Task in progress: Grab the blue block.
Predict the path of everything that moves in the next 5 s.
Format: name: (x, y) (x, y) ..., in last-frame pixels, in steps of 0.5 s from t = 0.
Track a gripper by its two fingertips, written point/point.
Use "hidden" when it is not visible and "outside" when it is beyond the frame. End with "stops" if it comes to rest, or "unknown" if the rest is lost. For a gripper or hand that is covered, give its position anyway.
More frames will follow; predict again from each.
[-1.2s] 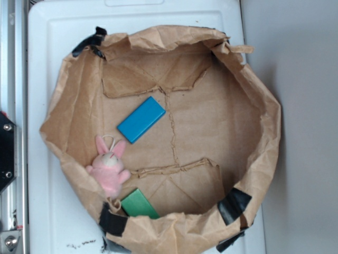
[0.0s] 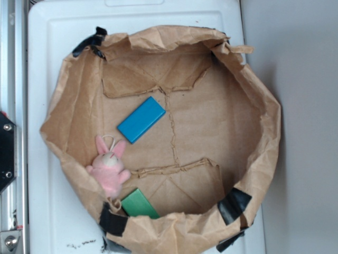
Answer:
black robot gripper: outside outside (55, 218)/(25, 139) (149, 170)/(128, 95) (156, 160)/(138, 90) (154, 150)/(136, 86) (160, 143)/(139, 84) (166, 138)/(141, 84) (165, 147)/(140, 95) (161, 148)/(136, 97) (160, 149)/(134, 97)

